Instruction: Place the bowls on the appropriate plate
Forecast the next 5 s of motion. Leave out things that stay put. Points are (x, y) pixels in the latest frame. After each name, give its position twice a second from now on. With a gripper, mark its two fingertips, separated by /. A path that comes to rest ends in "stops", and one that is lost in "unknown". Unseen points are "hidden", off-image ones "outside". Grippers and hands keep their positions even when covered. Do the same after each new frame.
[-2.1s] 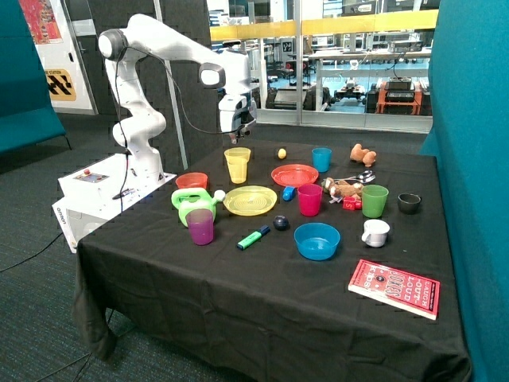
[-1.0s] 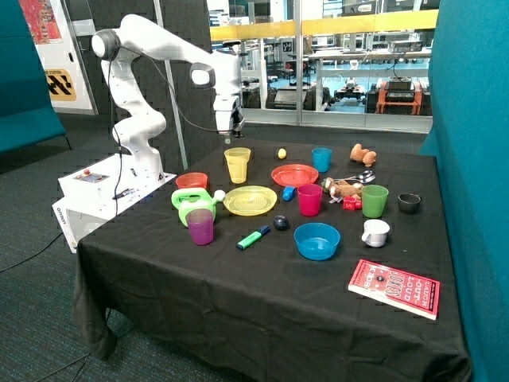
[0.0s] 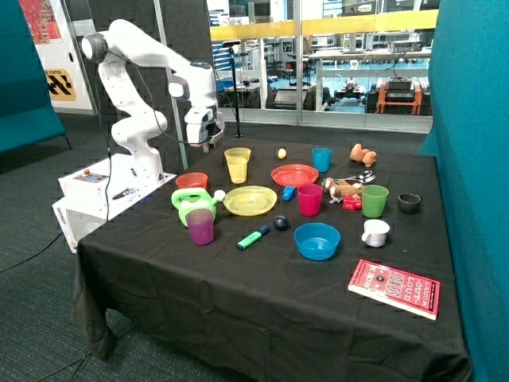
red bowl: (192, 182) (192, 182) (192, 182) (192, 182) (192, 182) (192, 182) (192, 182) (193, 183) (194, 183) (196, 183) (208, 174)
gripper: (209, 151)/(212, 149) (197, 157)/(202, 155) (195, 163)/(201, 160) (196, 170)/(203, 167) (196, 174)/(203, 171) (196, 178)/(203, 175) (199, 181)/(204, 178) (202, 181)/(206, 179) (205, 181)/(205, 180) (206, 180)/(207, 179) (214, 166)/(214, 166)

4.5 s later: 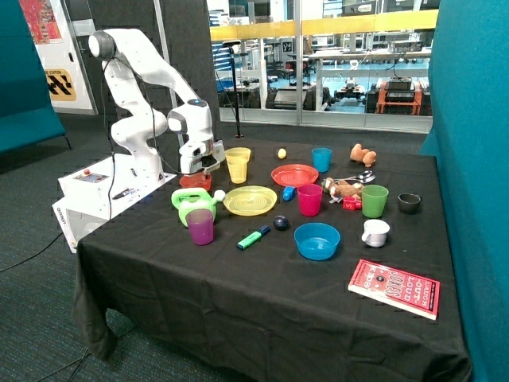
red bowl: (196, 183) (208, 174) (219, 165) (229, 159) (240, 155) (253, 153) (266, 152) (275, 156) (284, 159) (289, 165) (290, 169)
gripper: (206, 180)/(207, 179) (214, 166)/(214, 166) (226, 157)/(227, 157) (235, 153)/(235, 152) (245, 149)/(245, 148) (256, 146)/(256, 146) (266, 146)/(266, 145) (274, 147)/(274, 147) (282, 152)/(282, 152) (288, 159)/(287, 159) (288, 163)/(288, 163)

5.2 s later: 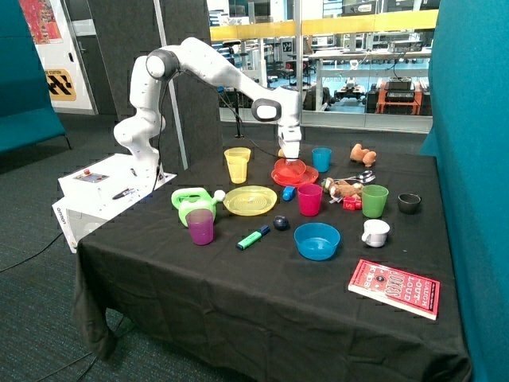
gripper: (288, 164)/(288, 164) (288, 165)/(288, 165) (288, 166)/(287, 164) (288, 166)/(285, 161) (284, 161)/(280, 156) (278, 154)/(274, 148) (267, 147)/(264, 143) (254, 145)/(251, 142) (244, 147)/(241, 144) (238, 147)/(235, 144) (235, 147)/(232, 145)

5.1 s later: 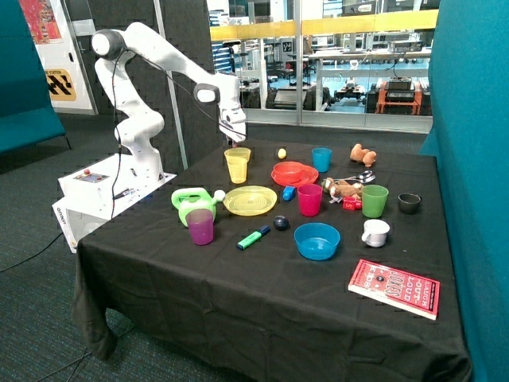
gripper: (235, 148)/(232, 145) (237, 150)/(232, 146) (239, 153)/(235, 149) (241, 156)/(238, 152) (244, 158)/(240, 154) (245, 161)/(242, 157) (246, 162)/(243, 158) (245, 160)/(244, 160) (244, 160)/(244, 159) (244, 155)/(244, 155) (245, 149)/(245, 149)

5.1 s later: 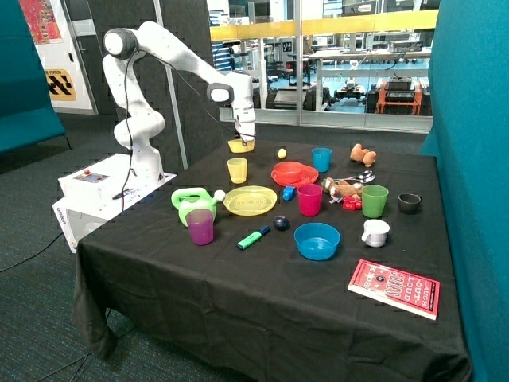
yellow bowl: (241, 146) (245, 139) (248, 139) (251, 143) (253, 148) (254, 153) (256, 160) (257, 169) (257, 178) (255, 184) (253, 188)
gripper: (245, 146)/(245, 146) (248, 139)/(248, 139) (250, 139)/(250, 139) (252, 142)/(252, 142) (252, 149)/(252, 148) (252, 153)/(252, 153) (253, 161)/(253, 161) (253, 170)/(253, 170) (251, 181)/(251, 181) (249, 187)/(249, 187) (245, 193)/(245, 193)

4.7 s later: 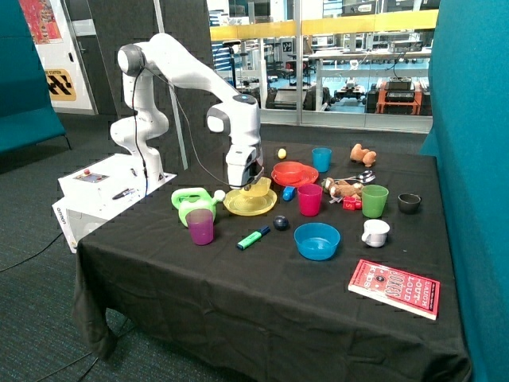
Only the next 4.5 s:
gripper: (248, 189)/(248, 189) (244, 194)/(244, 194) (242, 196)/(242, 196) (241, 198)/(242, 197) (239, 200)/(243, 195) (239, 198)/(243, 193) (239, 191)/(244, 183) (236, 181)/(241, 173) (230, 173)/(234, 167) (228, 173)/(231, 167)

